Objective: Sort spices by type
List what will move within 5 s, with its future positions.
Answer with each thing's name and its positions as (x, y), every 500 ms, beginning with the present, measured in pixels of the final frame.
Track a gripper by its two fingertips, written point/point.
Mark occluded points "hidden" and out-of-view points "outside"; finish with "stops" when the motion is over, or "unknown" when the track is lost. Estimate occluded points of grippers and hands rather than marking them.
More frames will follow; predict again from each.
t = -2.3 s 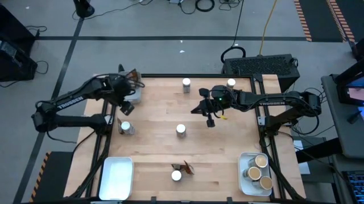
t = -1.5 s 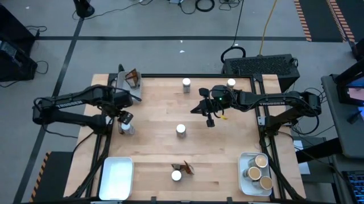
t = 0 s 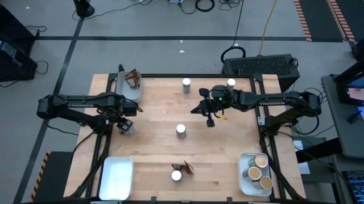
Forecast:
robot's left gripper: (112, 121)/(119, 125) (116, 121)/(119, 124) (117, 121)/(118, 121) (121, 115)/(121, 115) (128, 92)/(128, 92) (125, 79)/(125, 79) (127, 80)/(127, 80) (129, 83)/(129, 83) (132, 84)/(132, 84) stops

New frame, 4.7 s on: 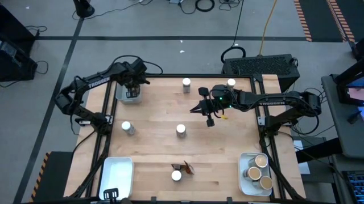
robot's left gripper: (132, 84)/(132, 84) (132, 84)/(132, 85) (129, 78)/(130, 85) (137, 82)/(140, 91) (155, 111)/(155, 120) (175, 144)/(172, 153) (180, 158)/(177, 168) (179, 159)/(177, 168) (179, 160)/(178, 166) (176, 158)/(176, 159) (157, 126)/(157, 126)

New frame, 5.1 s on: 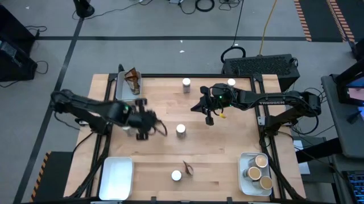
robot's left gripper: (152, 118)/(152, 118) (134, 86)/(134, 86) (116, 72)/(116, 72) (118, 69)/(118, 69) (117, 68)/(117, 68) (121, 72)/(121, 72) (123, 74)/(123, 74) (122, 73)/(125, 75) (120, 69)/(124, 72) (135, 75)/(140, 79) (160, 88)/(162, 95)

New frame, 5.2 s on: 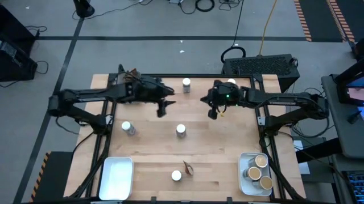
brown spice packet: hidden hidden hidden hidden hidden (227, 95) (227, 95) (227, 95) (226, 96) (226, 98) (212, 92)
robot's left gripper: (175, 94)/(176, 101) (204, 93)/(205, 100) (223, 90)/(224, 96) (227, 86)/(229, 92) (228, 87)/(230, 93) (227, 88)/(228, 94) (231, 88)/(232, 94) (231, 89)/(232, 93) (231, 92)/(231, 93) (230, 95)/(230, 95) (222, 96)/(222, 96)
robot's right gripper: (200, 100)/(200, 100) (221, 88)/(221, 88) (227, 82)/(227, 82) (228, 80)/(228, 80) (228, 80)/(228, 80) (225, 78)/(225, 78) (227, 78)/(227, 78) (228, 78)/(228, 78) (228, 78)/(228, 78) (229, 77)/(229, 77) (228, 81)/(228, 81)

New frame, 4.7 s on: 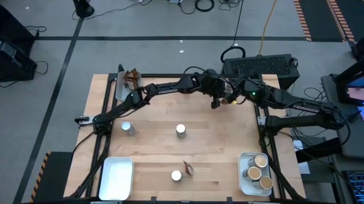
brown spice packet: (226, 99) (205, 89) (183, 79) (160, 75) (137, 82) (127, 89) (125, 90) (123, 90) stops
robot's left gripper: (228, 96)/(228, 96) (213, 93)/(213, 93) (186, 79)/(186, 79) (156, 68)/(156, 68) (129, 77)/(129, 77) (122, 83)/(122, 83) (122, 85)/(122, 85) (120, 86)/(120, 86) (120, 89)/(120, 89) (121, 90)/(121, 90) (118, 90)/(123, 91)
robot's right gripper: (228, 79)/(228, 79) (228, 82)/(228, 82) (226, 85)/(226, 85) (225, 88)/(225, 88) stops

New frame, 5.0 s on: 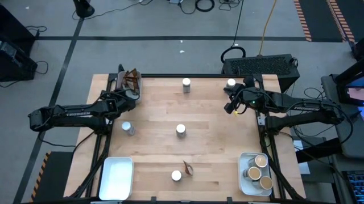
robot's left gripper: (118, 90)/(123, 91) (124, 81)/(133, 84) (148, 88)/(154, 94) (166, 118)/(167, 128) (184, 137)/(183, 148) (189, 156)/(187, 167) (191, 165)/(186, 175) (189, 159)/(185, 168) (188, 158)/(185, 164) (187, 159)/(187, 160) (178, 138)/(178, 138)
robot's right gripper: (223, 89)/(223, 89) (222, 92)/(222, 92) (210, 109)/(210, 109) (207, 111)/(207, 111) (207, 111)/(207, 111) (207, 113)/(207, 113) (207, 117)/(207, 117) stops

